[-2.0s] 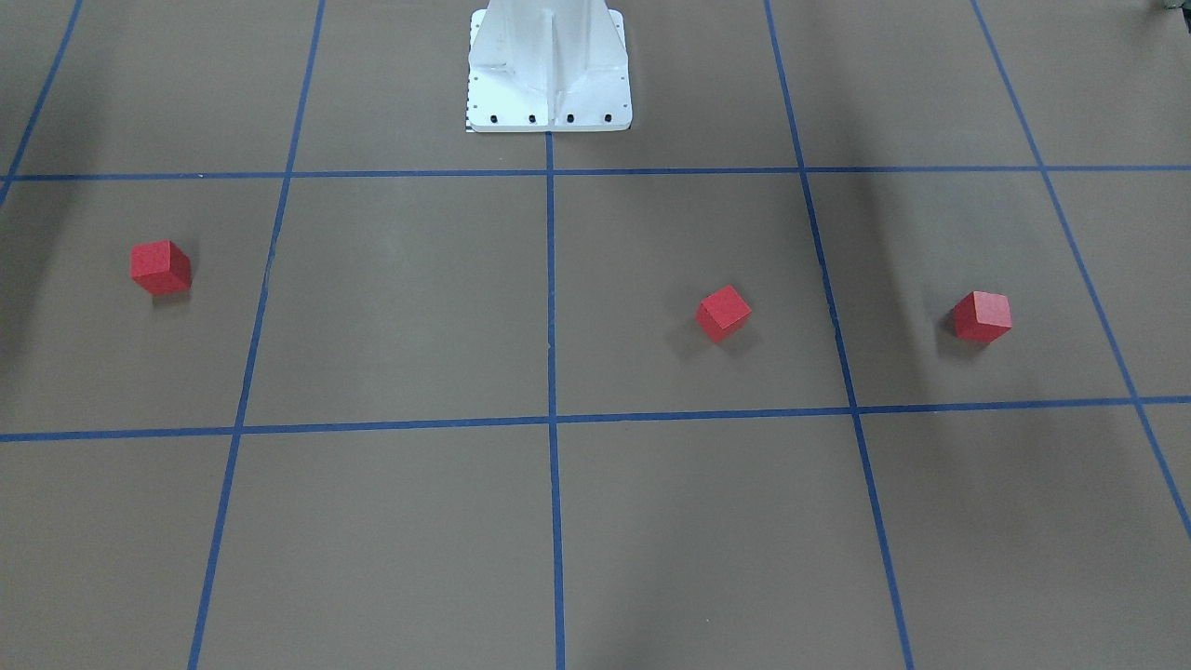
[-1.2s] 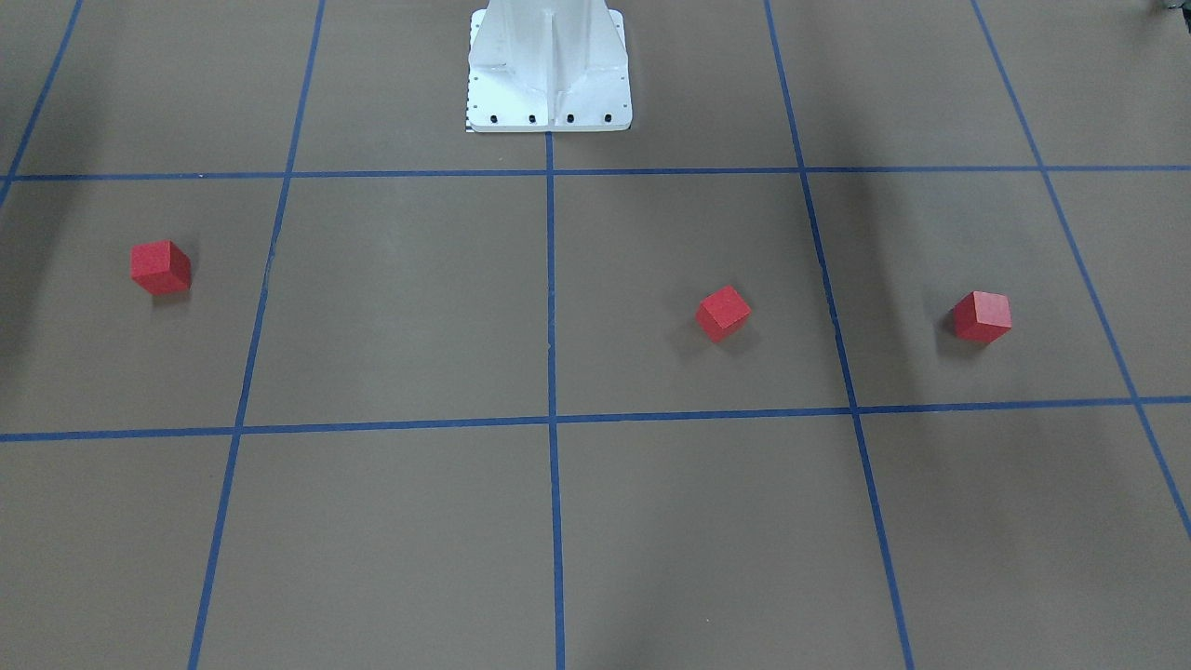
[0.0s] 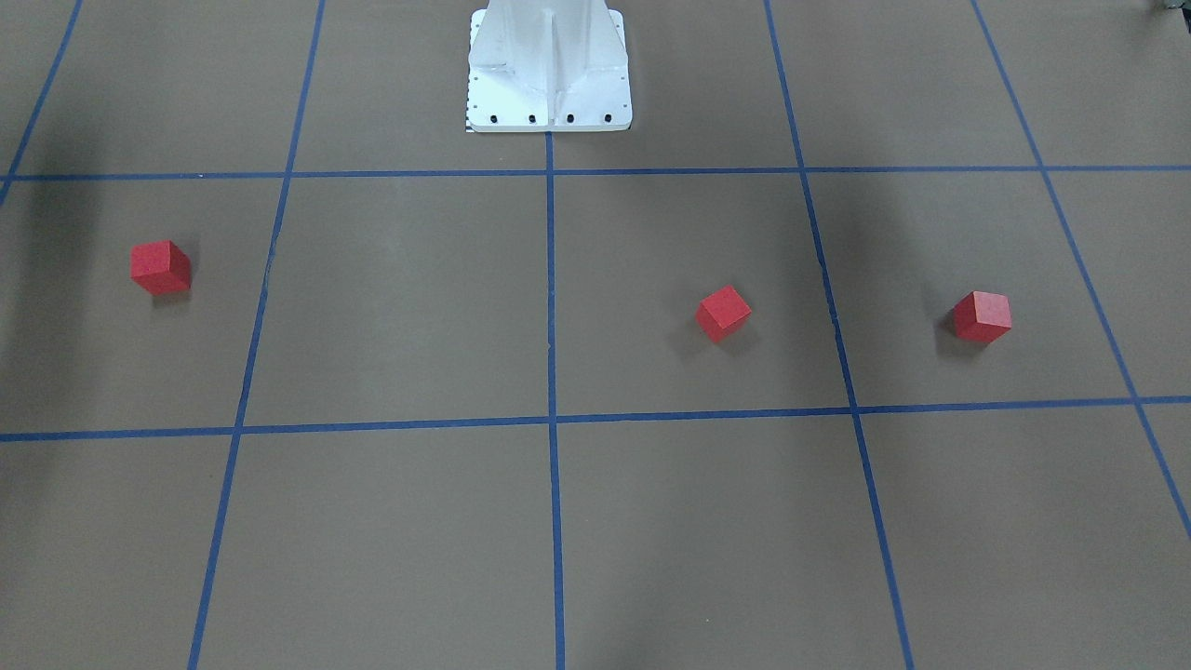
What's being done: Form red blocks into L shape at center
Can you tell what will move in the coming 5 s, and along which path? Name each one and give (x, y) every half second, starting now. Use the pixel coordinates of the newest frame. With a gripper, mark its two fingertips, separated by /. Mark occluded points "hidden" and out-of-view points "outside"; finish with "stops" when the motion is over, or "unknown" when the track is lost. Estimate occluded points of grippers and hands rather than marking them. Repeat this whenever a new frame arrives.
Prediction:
red cube: (160, 268) (160, 268) (160, 268) (160, 268) (160, 268) (160, 268) (216, 290) (335, 303) (416, 300) (479, 293) (542, 286)
robot's right gripper: outside (45, 259)/outside (161, 238)/(88, 243) (169, 236)/(100, 243) (171, 240)/(106, 246) (173, 240)/(119, 246) (230, 267)/(191, 274) (407, 286)/(365, 290) (538, 277)/(499, 275) (566, 272)/(529, 270) (567, 273)/(531, 271)

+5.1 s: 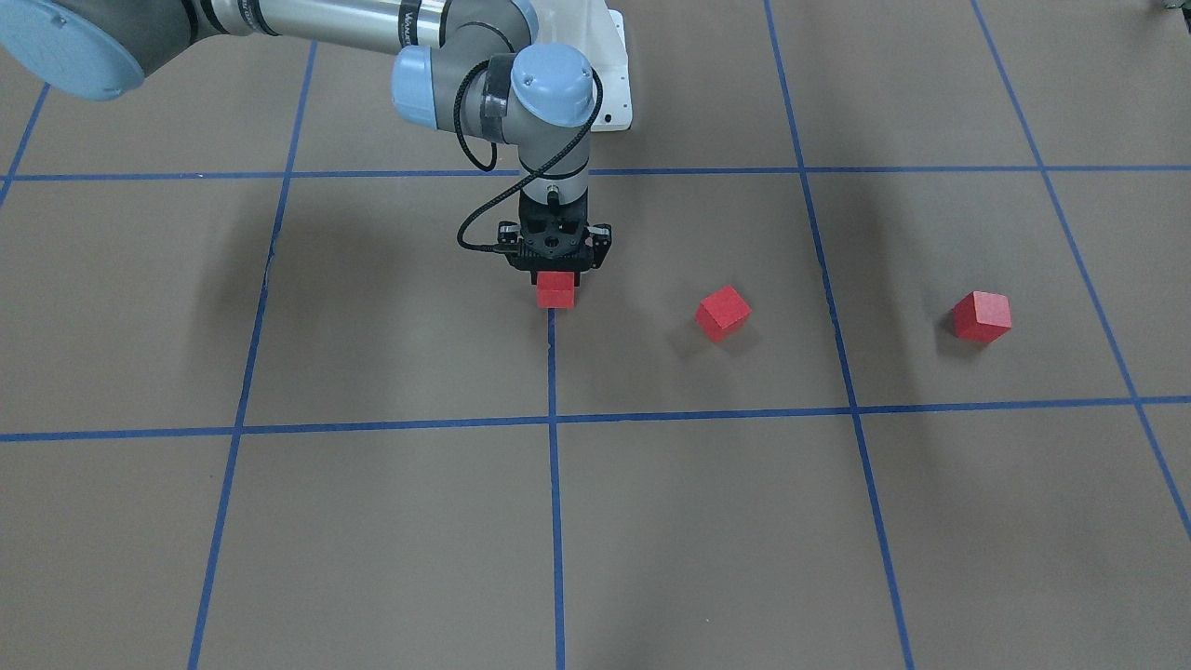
robot's left gripper: outside outside outside outside outside (1163, 313)/(1089, 295) (972, 295)/(915, 296) (825, 290)/(768, 305) (763, 285)/(706, 304) (751, 308)/(695, 329) (751, 309)/(695, 330)
robot's right gripper: (566, 273)/(530, 271) (561, 275)/(525, 273) (574, 274)/(518, 271) (565, 279)/(499, 275) (402, 324)/(320, 322) (89, 358)/outside outside outside stops

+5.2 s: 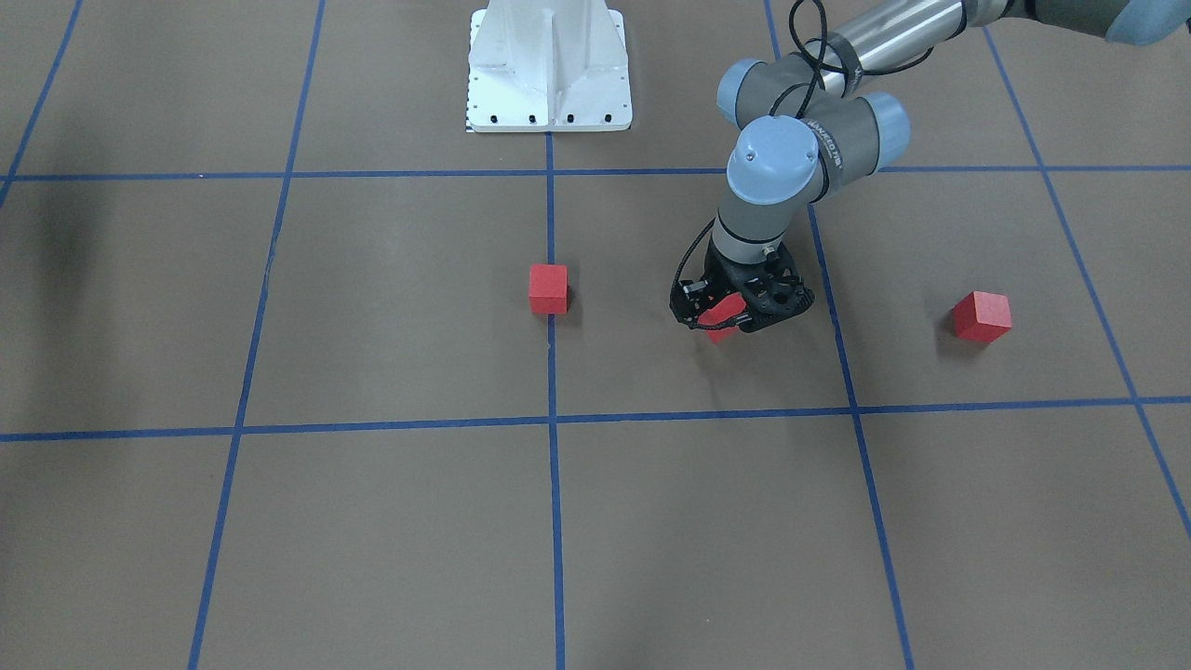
red cube: (722, 313) (717, 323) (700, 333) (598, 348) (563, 342) (543, 335) (541, 328) (540, 322) stops
robot's left gripper: (746, 306)/(691, 326) (737, 313)/(703, 323) (723, 331)/(684, 334) (617, 347)/(575, 341) (566, 344)/(525, 337) (564, 334)/(525, 329) (561, 325)/(523, 322) stops

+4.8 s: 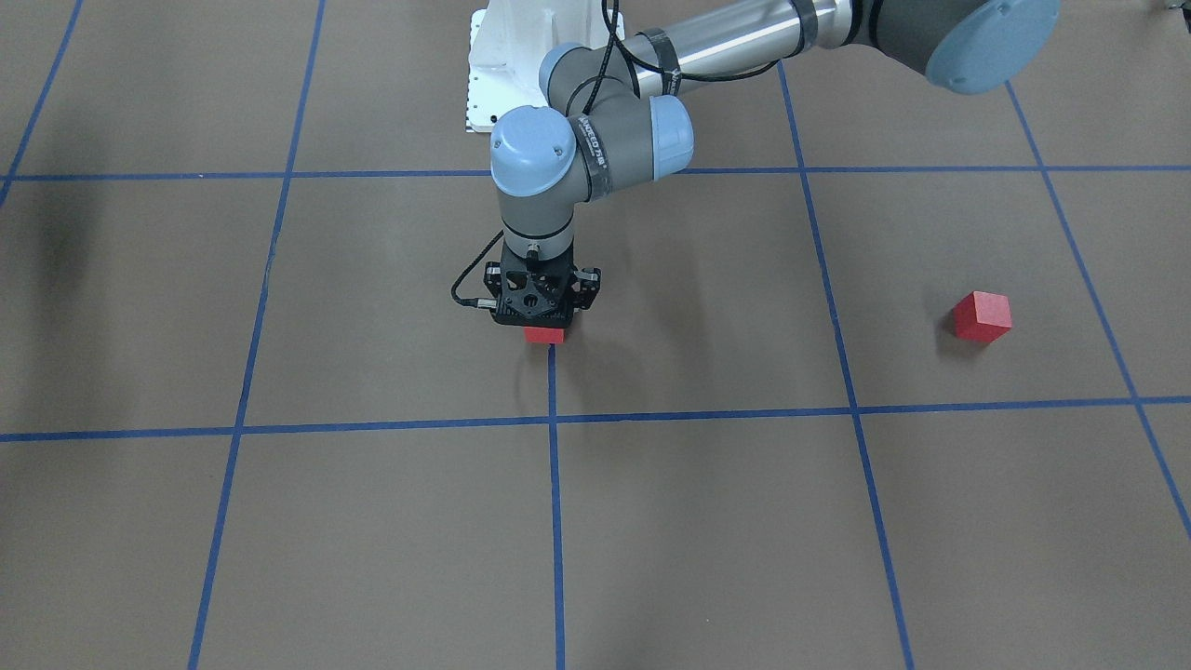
robot's left gripper: (563, 319)/(526, 315) (561, 316)/(524, 313) (567, 317)/(530, 314) (568, 314)/(531, 311) (562, 305)/(525, 301) (568, 304)/(519, 299) (573, 301)/(510, 295) (628, 287)/(559, 278) (830, 309)/(760, 290) (1029, 314)/(955, 297) (1059, 312)/(989, 297)

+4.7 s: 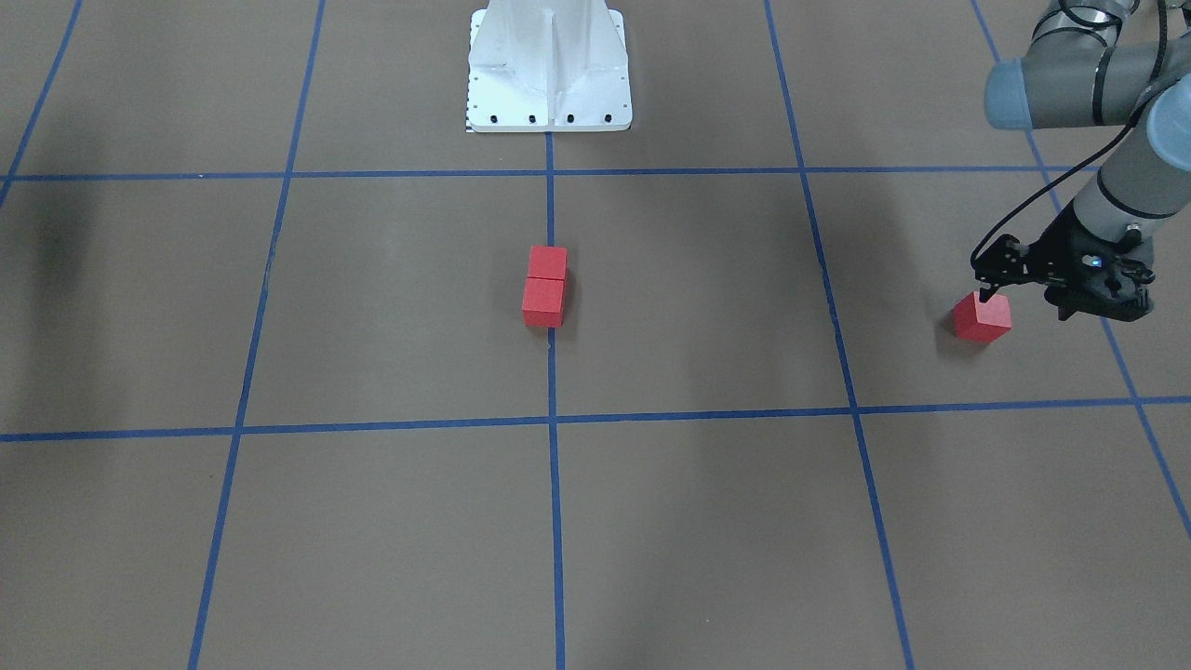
red cube: (981, 316) (981, 316) (981, 316) (981, 316) (977, 317) (974, 318) (963, 323) (871, 368) (693, 335) (687, 325) (691, 316)
robot's left gripper: (1058, 316)/(984, 299) (1058, 313)/(990, 302) (1034, 325)/(972, 318) (1023, 325)/(964, 317) (1001, 323)/(963, 317) (1001, 322)/(961, 314) (984, 328)/(948, 320) (876, 377)/(838, 358) (711, 346)/(676, 323) (667, 326)/(637, 296) (701, 337)/(686, 299)

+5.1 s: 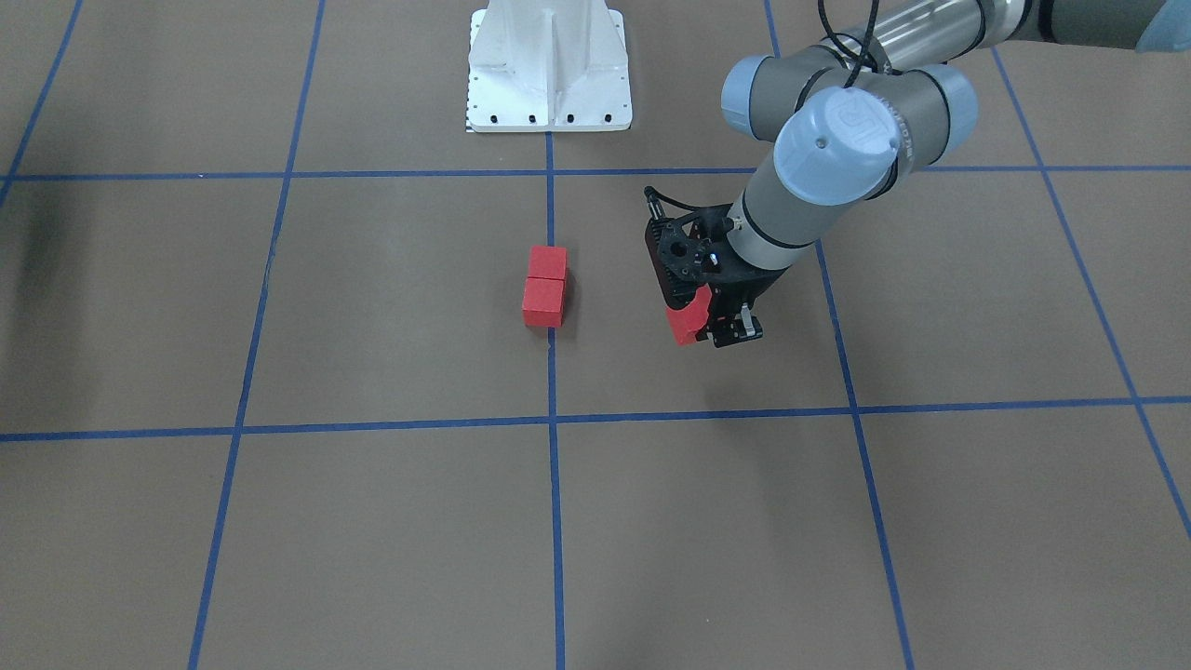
red cube: (692, 314) (663, 309) (634, 303) (611, 299) (600, 299) (589, 298) stops
robot's left gripper: (701, 338)/(690, 299) (661, 341)/(664, 306) (626, 324)/(632, 290) (600, 316)/(606, 283) (580, 315)/(586, 283) stops

